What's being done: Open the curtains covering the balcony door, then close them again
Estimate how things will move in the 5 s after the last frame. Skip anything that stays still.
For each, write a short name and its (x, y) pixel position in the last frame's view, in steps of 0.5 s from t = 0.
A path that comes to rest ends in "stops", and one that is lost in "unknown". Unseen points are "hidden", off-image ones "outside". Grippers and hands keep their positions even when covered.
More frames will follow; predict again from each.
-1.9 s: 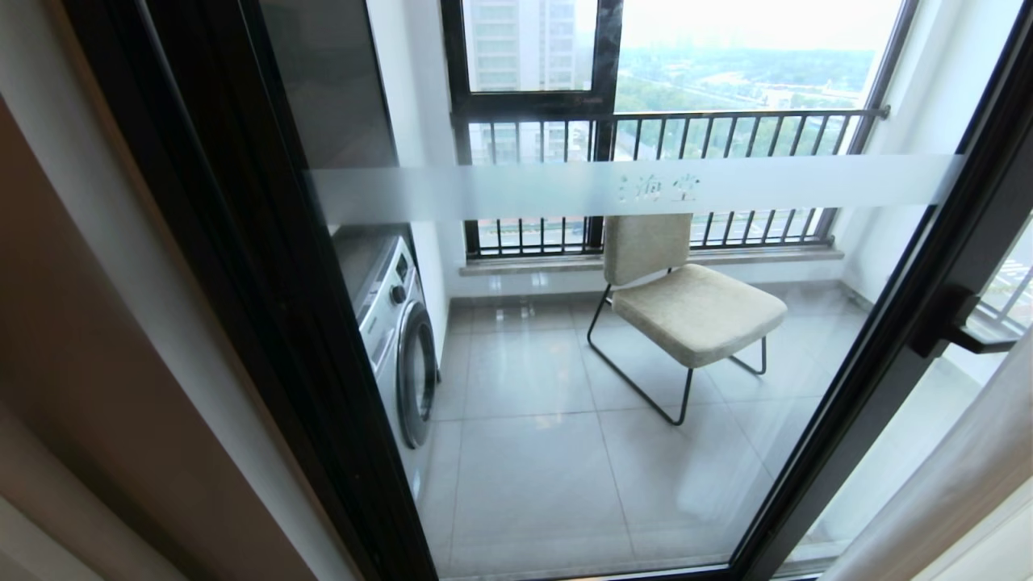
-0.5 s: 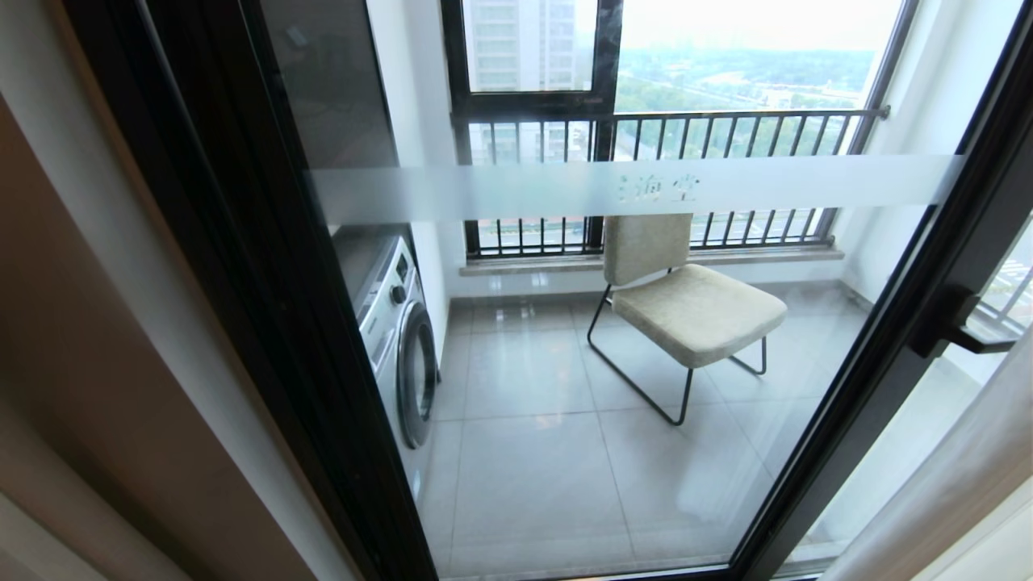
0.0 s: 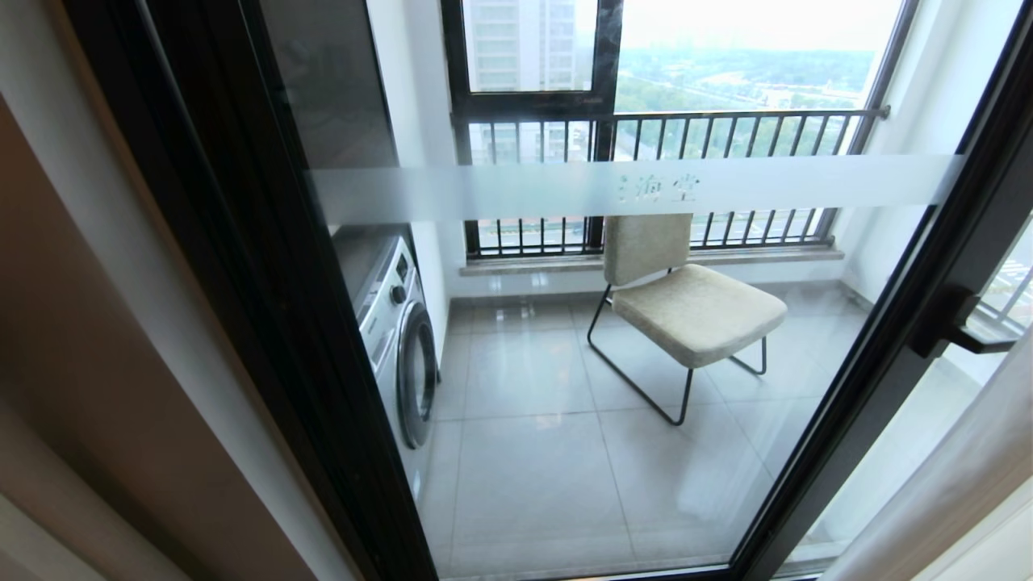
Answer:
beige curtain: (58, 520) (58, 520) (58, 520) (58, 520) (58, 520) (58, 520) (58, 520) (58, 520) (58, 520) (53, 526) (36, 548)
beige curtain: (967, 502) (967, 502) (967, 502) (967, 502) (967, 502) (967, 502) (967, 502) (967, 502) (967, 502) (963, 486) (948, 435)
robot's left gripper: outside outside (70, 577) outside outside stops

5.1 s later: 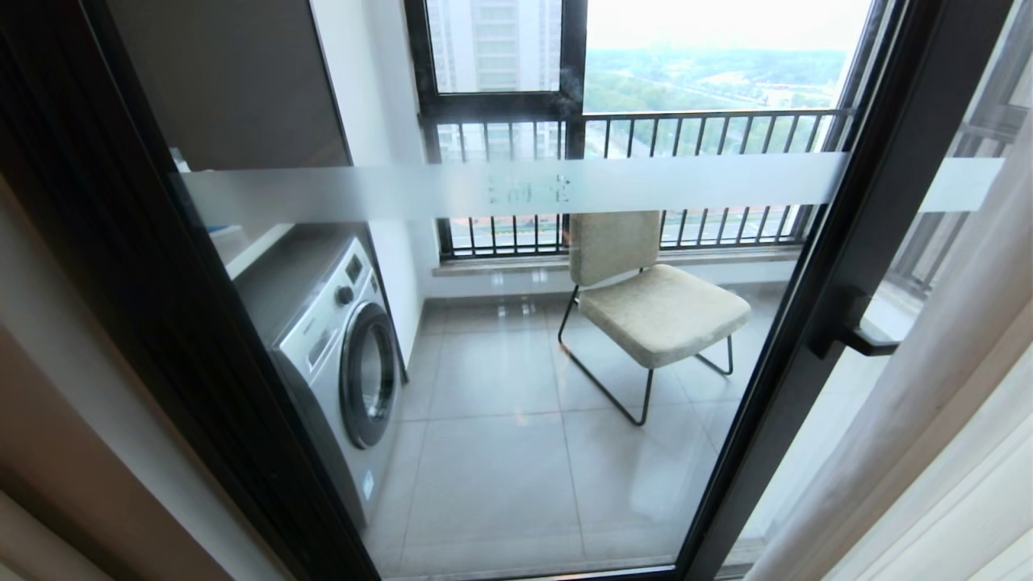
beige curtain: (31, 554) (11, 570) stops
beige curtain: (944, 421) (920, 359) stops
robot's right gripper: outside outside outside outside outside outside outside outside outside outside (1022, 174)

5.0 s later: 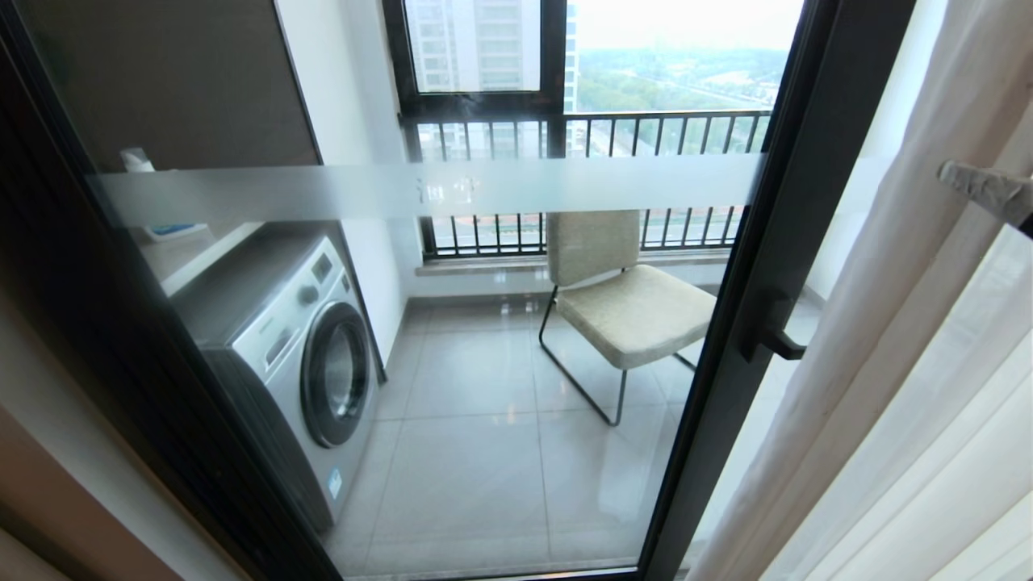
beige curtain: (917, 353) (916, 353) (909, 345) (904, 342) (900, 338) stops
robot's right gripper: (1022, 174) (983, 136) (942, 120) (929, 118) (941, 113) (954, 109) (959, 110) (959, 113) (956, 118) (962, 115) (962, 128)

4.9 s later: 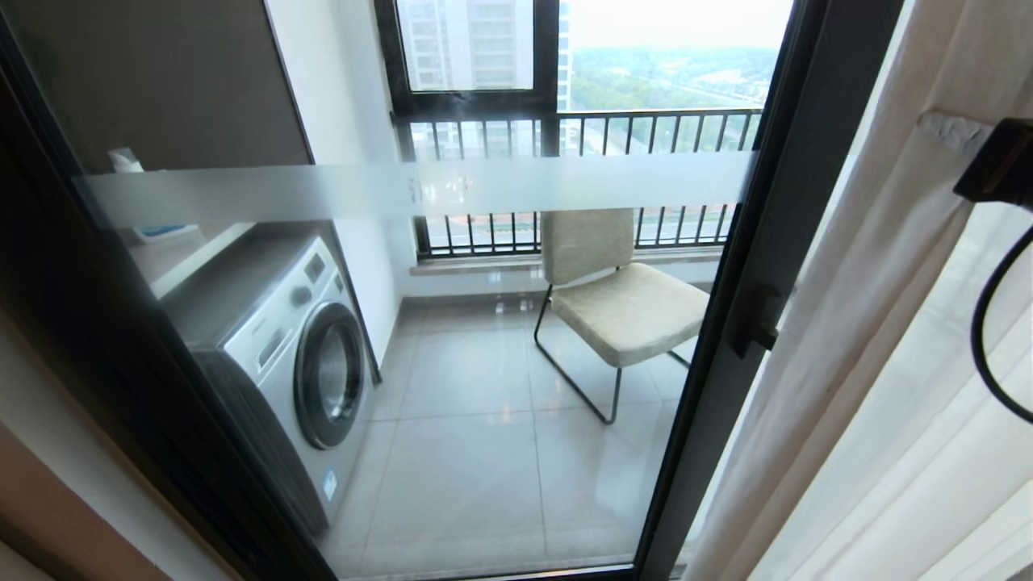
robot's right gripper: (961, 127) (971, 134) (977, 134) (969, 135) (951, 125) (960, 129) (982, 135) (998, 138) (1008, 137) stops

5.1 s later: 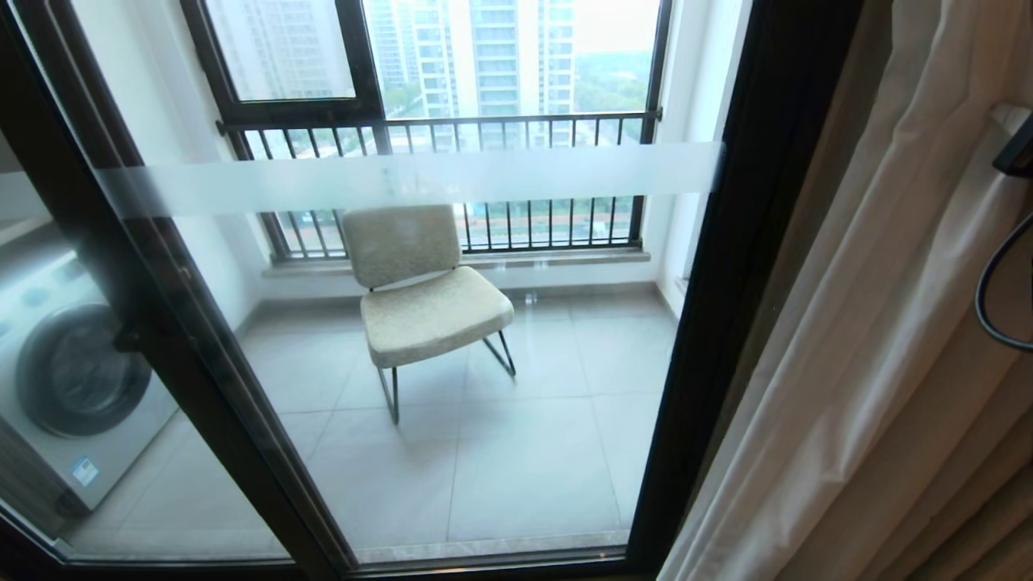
beige curtain: (906, 339) (907, 336) (905, 339) (915, 372) (934, 431) (942, 442) (943, 440) (941, 431) (936, 412) (936, 405) (935, 400)
robot's right gripper: (1013, 138) (1024, 134) outside outside outside outside outside outside outside stops

